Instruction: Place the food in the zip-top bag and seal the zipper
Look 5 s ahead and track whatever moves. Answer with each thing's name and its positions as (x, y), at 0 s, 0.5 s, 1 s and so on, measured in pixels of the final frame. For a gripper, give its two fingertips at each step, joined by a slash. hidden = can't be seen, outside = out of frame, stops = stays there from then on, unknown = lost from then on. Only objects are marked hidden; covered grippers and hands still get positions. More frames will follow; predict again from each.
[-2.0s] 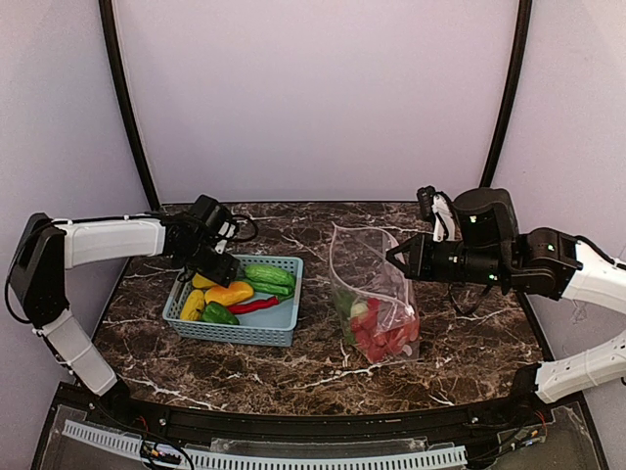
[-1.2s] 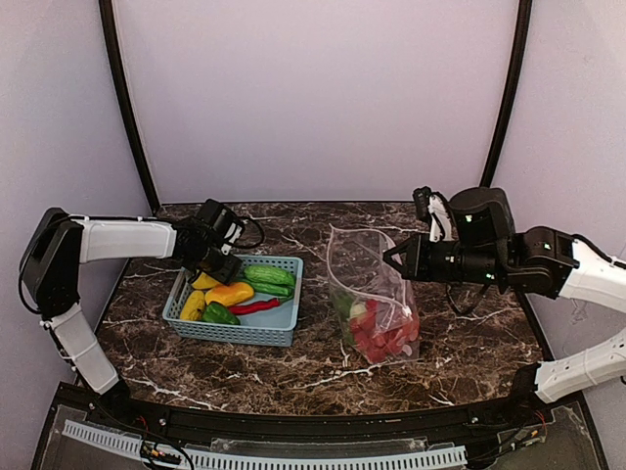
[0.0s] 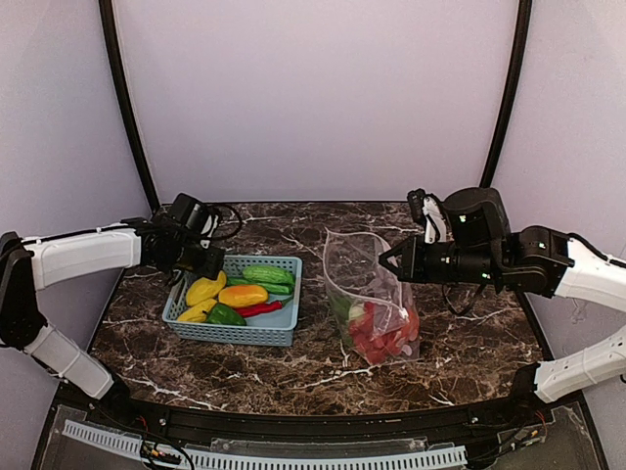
smooth yellow squash: (205, 288) (212, 284) (217, 282) (214, 275) (213, 273) (214, 279) (214, 284) (209, 287) (207, 290) (208, 294) (201, 275)
green bell pepper: (225, 315) (229, 315) (232, 315) (232, 316) (233, 316) (233, 316) (233, 316) (233, 316) (235, 316) stops
left gripper: (208, 279)/(221, 271) (212, 294)/(223, 285) (215, 303)/(225, 293) (210, 296)/(213, 281) (210, 293)/(210, 275) (220, 295)/(221, 278) (224, 296)/(230, 281) (220, 294)/(232, 282) (220, 297)/(233, 285) (215, 300)/(226, 288) (212, 279)/(217, 268)

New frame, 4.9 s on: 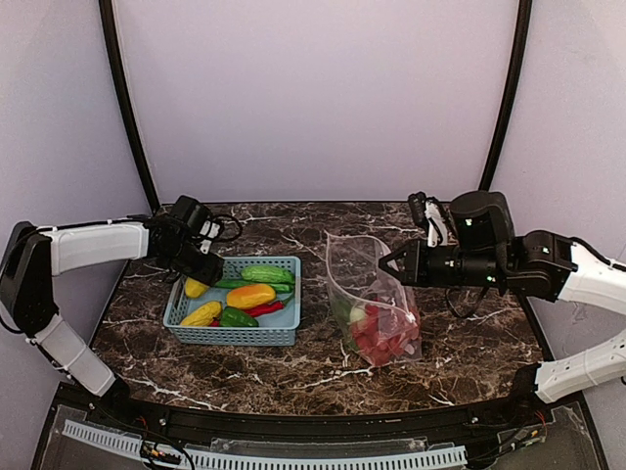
clear zip-top bag: (373, 301) (367, 300) (362, 303) (361, 303) (359, 303) (360, 303) (360, 304) (357, 302) stops
smooth yellow squash: (201, 279) (208, 253) (264, 257) (316, 237) (325, 252) (328, 269) (335, 268) (337, 268) (341, 301) stops
left gripper: (211, 285)/(217, 273) (227, 247)/(222, 241) (286, 249)/(281, 244) (337, 229)/(332, 225) (346, 246)/(341, 243) (351, 266)/(345, 262) (353, 271)/(348, 265) (344, 255)/(339, 249) (319, 260)/(314, 255) (317, 270)/(313, 266) (306, 267)/(303, 262)
right gripper: (379, 261)/(379, 264) (363, 260)/(363, 263) (351, 263)/(351, 266) (348, 263)/(348, 266) (353, 258)/(353, 261) (354, 257)/(354, 260) (355, 257)/(355, 259) (357, 255)/(357, 258) (359, 254)/(359, 257) (360, 253)/(360, 256) (363, 252)/(363, 254)

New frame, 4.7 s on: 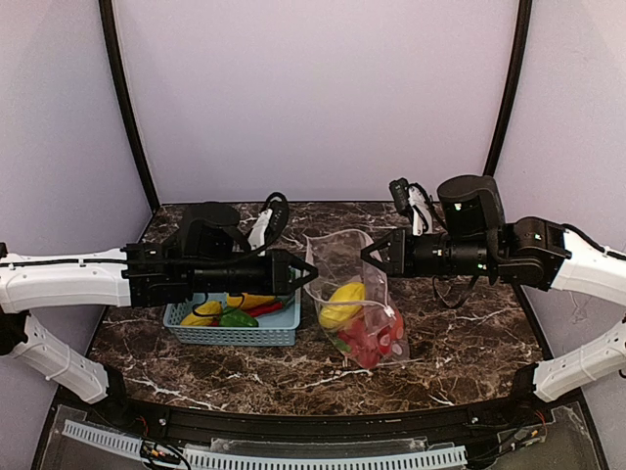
orange mango: (250, 296) (250, 296) (250, 296) (250, 296) (250, 296) (250, 296) (250, 297) (250, 297) (250, 293) (242, 246) (275, 222)
left gripper: (318, 273)/(314, 269) (301, 264)/(297, 258) (280, 262)/(279, 254) (250, 291)/(261, 278) (250, 304)/(264, 294) (250, 308)/(264, 297) (250, 311)/(263, 299) (247, 309)/(258, 298) (246, 306)/(256, 294) (246, 258)/(242, 250) (281, 234)/(275, 226)
right gripper: (361, 253)/(361, 256) (365, 251)/(365, 254) (368, 250)/(368, 253) (372, 250)/(372, 253) (377, 252)/(377, 255) (376, 252)/(376, 255) (376, 253)/(376, 256) (376, 253)/(376, 256) (374, 254)/(374, 257) (373, 254)/(373, 257) (365, 255)/(365, 258)

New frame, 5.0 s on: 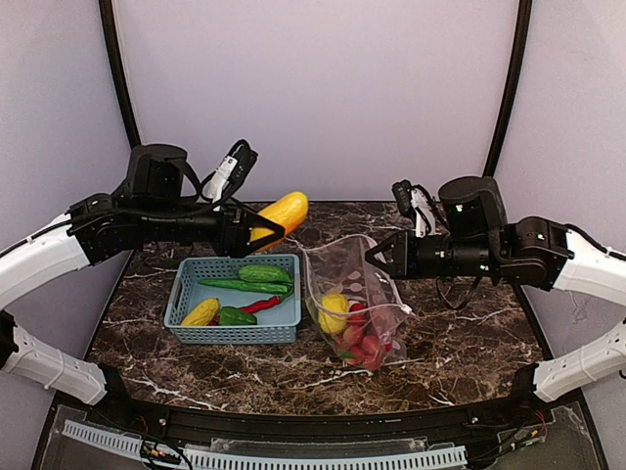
orange mango: (278, 220) (308, 230) (338, 240) (346, 252) (342, 260) (348, 269) (355, 284) (360, 313) (361, 320) stops
left gripper: (284, 232)/(277, 224) (314, 244)/(307, 236) (345, 255)/(338, 248) (352, 266)/(345, 258) (349, 274)/(343, 266) (355, 283)/(353, 273) (351, 270)/(351, 260) (327, 244)/(324, 236) (284, 263)/(283, 255) (222, 295)/(232, 285) (200, 312)/(215, 304)

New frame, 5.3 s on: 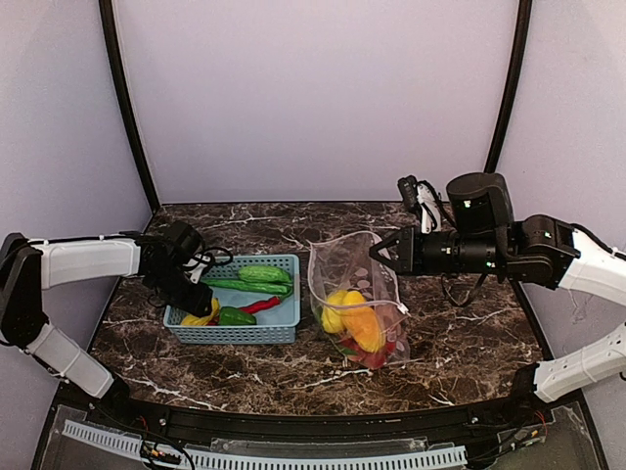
wrinkled yellow corn-like vegetable: (200, 313) (199, 313) (199, 313) (194, 300) (206, 280) (240, 263) (295, 234) (330, 237) (337, 257) (333, 276) (336, 294)
left gripper: (200, 316)/(212, 307) (201, 317)/(212, 308) (201, 317)/(212, 308) (201, 300)/(204, 291) (216, 276)/(213, 269) (250, 256)/(245, 251) (302, 228)/(298, 223) (336, 231)/(331, 227) (346, 253)/(340, 248) (345, 274)/(339, 268) (338, 267)/(333, 261)

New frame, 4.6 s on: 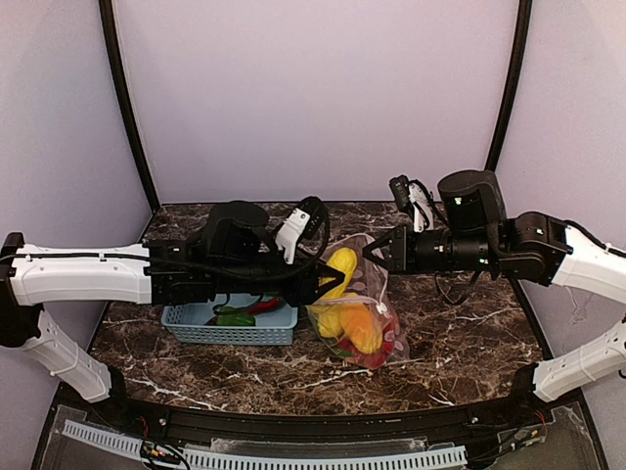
clear zip-top bag: (356, 301) (354, 301) (353, 300) (355, 299) (355, 291) (354, 268) (358, 288) (357, 289) (358, 290) (364, 290) (365, 290)
smooth yellow squash: (334, 315) (334, 315) (335, 315) (336, 315) (340, 304) (339, 271) (351, 292) (351, 293) stops
orange mango: (360, 323) (364, 323) (366, 322) (367, 322) (367, 315) (360, 295) (371, 311) (372, 312) stops
wrinkled yellow corn-like vegetable: (332, 280) (337, 297) (340, 307) (341, 307) (342, 301) (339, 280) (339, 305) (340, 311) (341, 313) (344, 316) (345, 317)
left gripper: (344, 278)/(338, 272) (336, 264)/(331, 258) (319, 262)/(315, 256) (318, 290)/(318, 284) (332, 273)/(331, 270) (341, 231)/(340, 228) (330, 247)/(327, 241) (274, 260)/(276, 253) (232, 301)/(244, 291) (238, 305)/(251, 296) (243, 302)/(256, 293)
right gripper: (362, 250)/(362, 253) (362, 250)/(362, 253) (362, 250)/(362, 253) (363, 251)/(363, 254) (363, 244)/(363, 247) (373, 223)/(373, 226) (370, 243)/(370, 246) (371, 244)/(371, 247) (373, 244)/(373, 247) (380, 243)/(380, 246) (380, 243)/(380, 246)

